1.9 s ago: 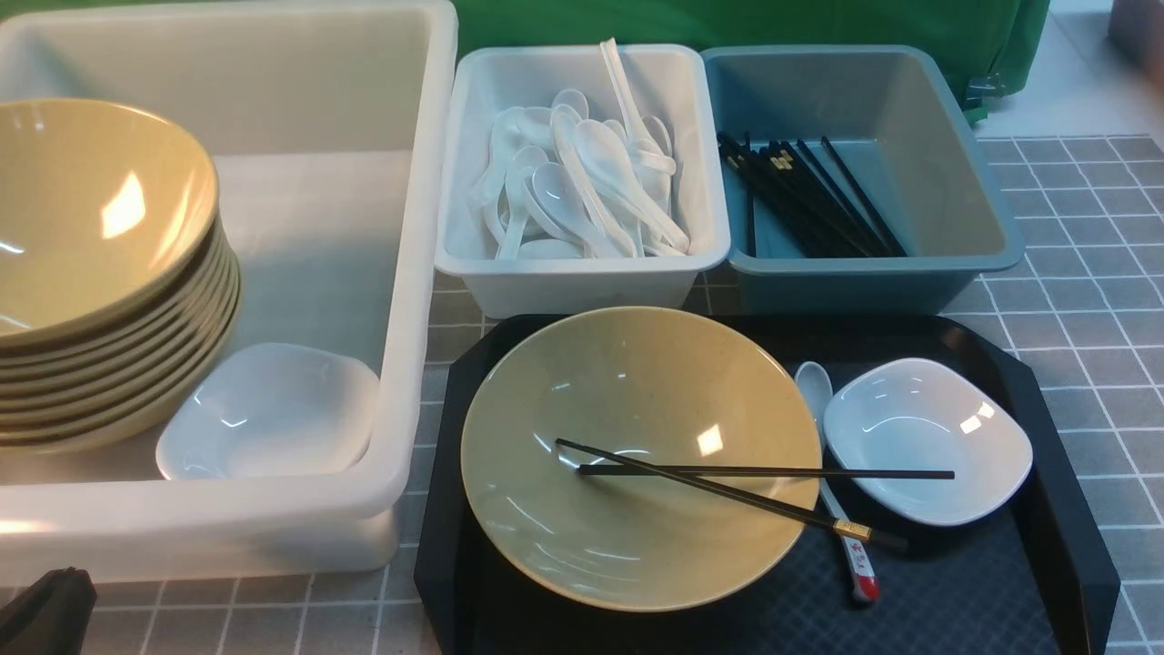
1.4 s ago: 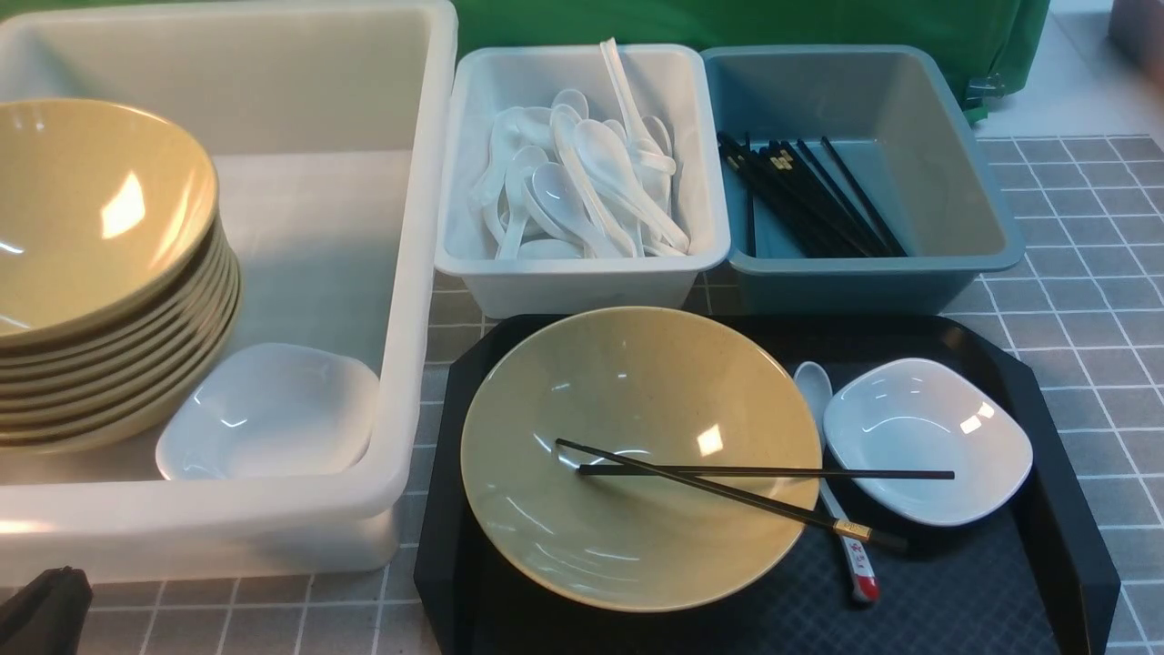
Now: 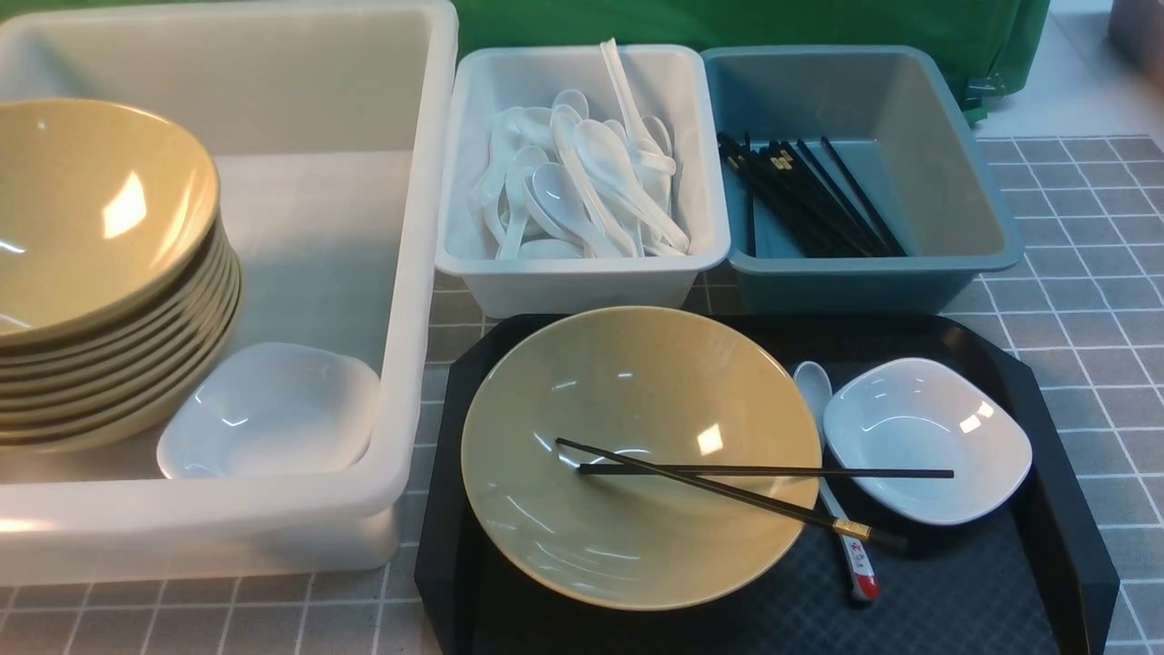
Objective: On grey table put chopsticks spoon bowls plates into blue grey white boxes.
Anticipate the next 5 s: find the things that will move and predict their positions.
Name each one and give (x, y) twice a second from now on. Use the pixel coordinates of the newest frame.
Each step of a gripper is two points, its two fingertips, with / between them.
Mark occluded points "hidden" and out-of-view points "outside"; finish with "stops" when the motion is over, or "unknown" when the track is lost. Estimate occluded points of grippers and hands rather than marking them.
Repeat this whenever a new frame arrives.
black chopstick with gold band: (731, 491) (731, 491) (731, 491) (731, 491) (735, 484) (715, 423) (718, 426) (726, 444) stops
plain black chopstick: (766, 473) (766, 473) (766, 473) (766, 473) (766, 473) (741, 418) (732, 417) (733, 431) (737, 424) stops
robot's left gripper: outside (87, 224)/(88, 224) (648, 381)/(656, 393) (662, 432)/(676, 495) (680, 467)/(683, 489) (696, 416)/(696, 417) (676, 430)/(678, 440) (660, 439)/(678, 496) (673, 459)/(683, 496) (679, 437)/(680, 440) (668, 455)/(670, 461)
robot's right gripper: outside outside outside (1142, 462)/(1148, 459) (1140, 453)/(1146, 450) (1141, 438)/(1147, 436) stops

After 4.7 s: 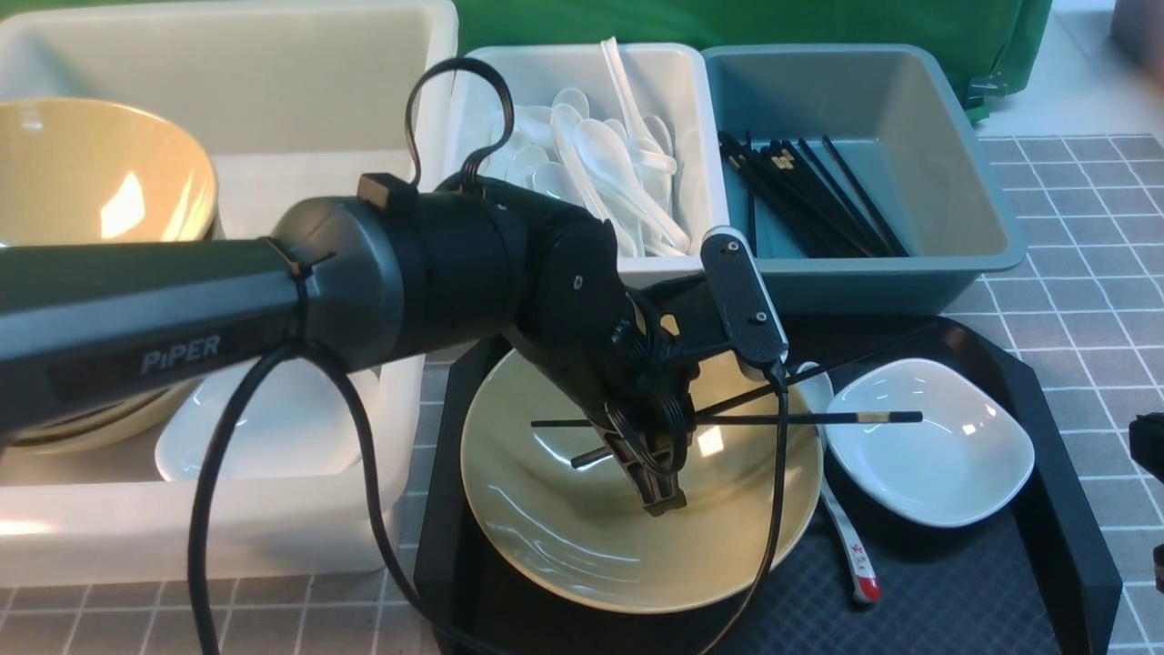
black chopstick with gold band: (727, 420) (724, 446) (724, 446) (721, 432) (773, 365) (839, 284) (905, 204) (905, 179) (889, 168) (873, 157) (869, 155)
plain black chopstick: (742, 400) (735, 429) (735, 429) (732, 423) (731, 422) (731, 422) (731, 422) (738, 429) (746, 438) (755, 448) (778, 347)
robot's left gripper: (677, 434)/(678, 437) (661, 451)/(672, 484) (655, 419)/(669, 464) (664, 449)/(665, 454) (677, 395)/(678, 397) outside (863, 97)/(888, 118) (736, 291)/(764, 326) (714, 355)/(730, 393) (702, 397)/(710, 437) (697, 463)/(703, 497)

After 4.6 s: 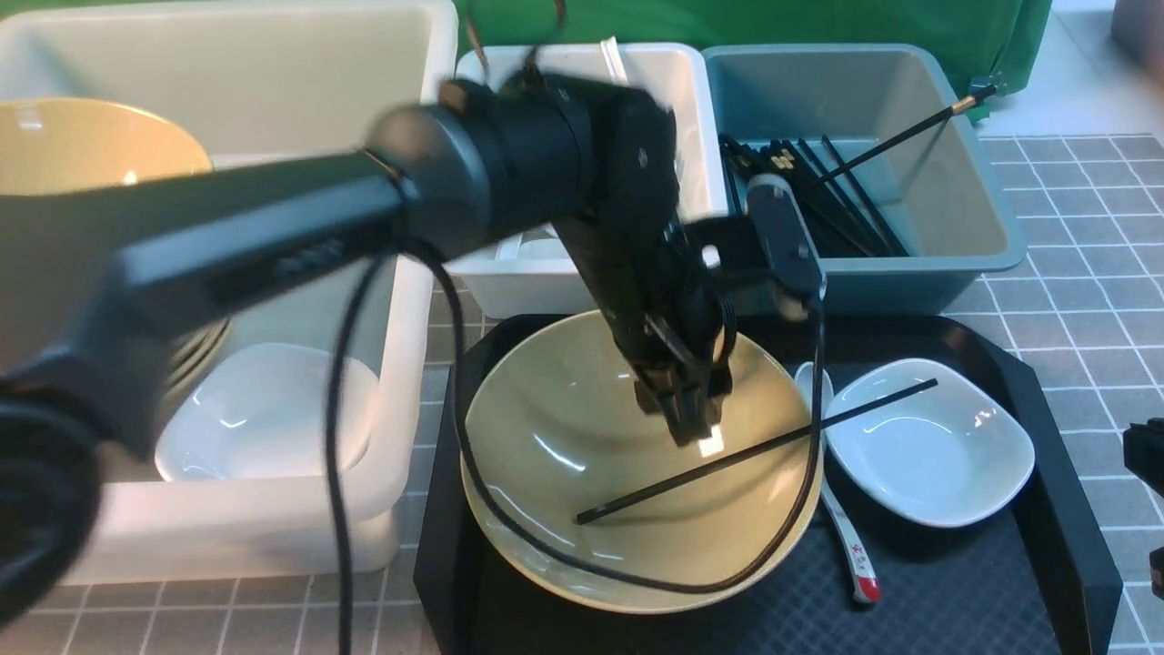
plain black chopstick: (757, 449) (784, 321) (811, 193) (844, 108) (888, 177) stops
large yellow bowl: (640, 458) (640, 458) (640, 458) (640, 458) (640, 458) (640, 458) (659, 451) (687, 420) (396, 182) (136, 65) (44, 206)
robot's left gripper: (698, 380)/(708, 419) (697, 471)/(701, 496) (771, 346)/(772, 349) (880, 40)/(885, 44) (755, 150)/(806, 185) (570, 290)/(612, 335) (562, 347)/(597, 382) (621, 314)/(623, 315) (441, 16)/(443, 15) outside outside

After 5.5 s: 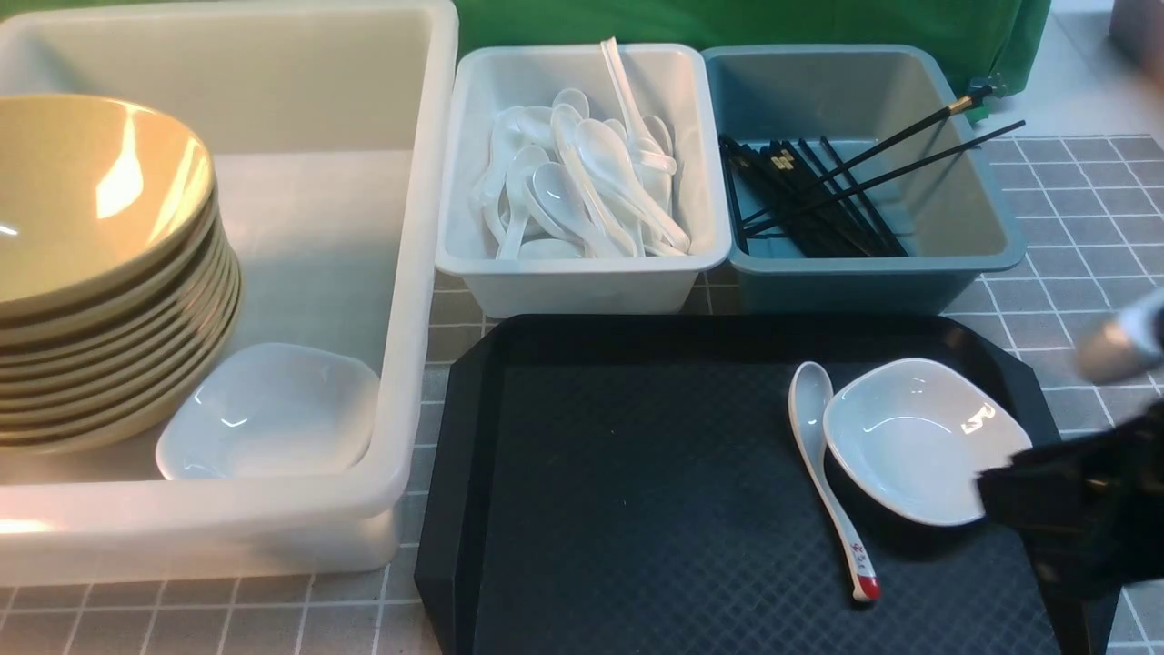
white spoon with red tip: (827, 475) (827, 475) (780, 460) (630, 275) (538, 160) (555, 193) (555, 193) (555, 193) (555, 193) (555, 193) hidden
small white dish: (929, 442) (929, 442) (929, 442) (929, 442) (929, 442) (929, 442) (915, 443) (879, 445) (844, 447) (601, 349) (257, 370)
robot's left gripper: outside (98, 267)/(99, 267) (142, 418)/(142, 418) (150, 381)/(150, 381) (175, 382)/(175, 382) (179, 389)/(179, 389) (177, 385)/(177, 385) (181, 399)/(181, 399) (153, 379)/(153, 379) outside (1, 457)/(2, 457)
robot's right gripper: (990, 498)/(1022, 479) (833, 584)/(881, 560) (821, 550)/(839, 538) (615, 148)/(634, 136) (596, 193)/(642, 162) (912, 288)/(927, 281) (817, 469)/(820, 468) (908, 418)/(961, 395) (882, 440)/(896, 434) (631, 176)/(638, 173) (330, 338)/(338, 330)

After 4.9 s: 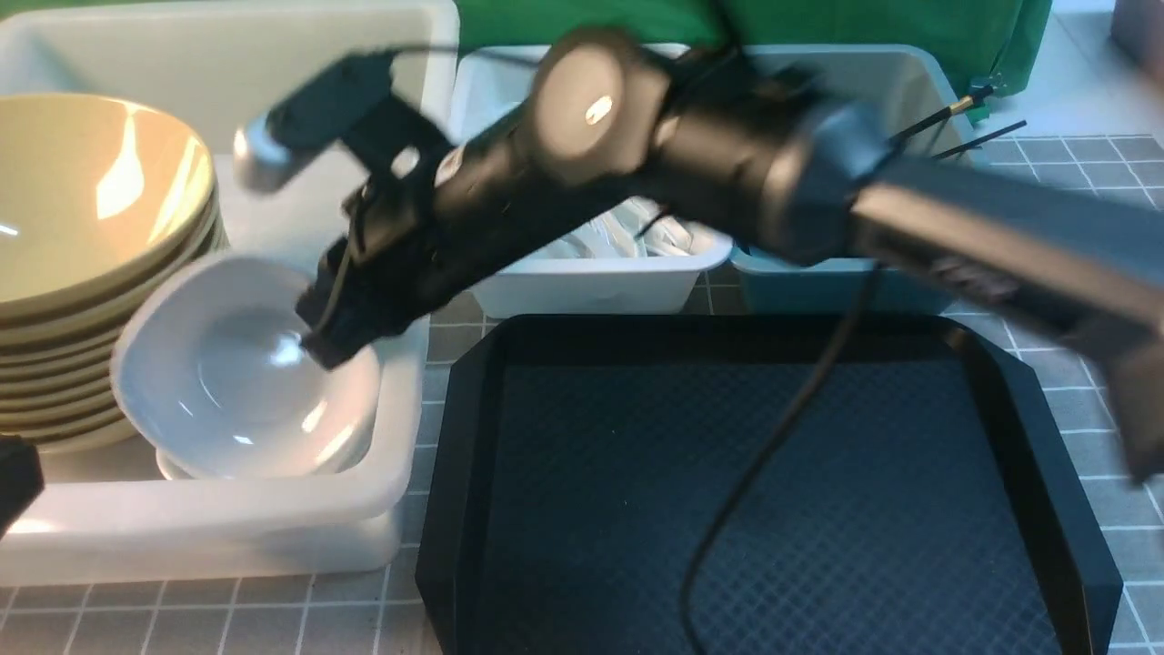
small white dish: (245, 368) (286, 384) (266, 411) stops
robot's left gripper: (14, 461)/(14, 461) outside outside outside (67, 446)/(68, 446) (127, 533)/(128, 533) (148, 572)/(148, 572) (148, 572)/(148, 572) (152, 573)/(152, 573) (45, 550)/(45, 550) (63, 585)/(63, 585)
robot's right gripper: (323, 322)/(330, 315) (332, 310)/(371, 265) (619, 87)/(623, 82) (998, 233)/(1004, 228) (1044, 486)/(1050, 478) outside outside outside stops

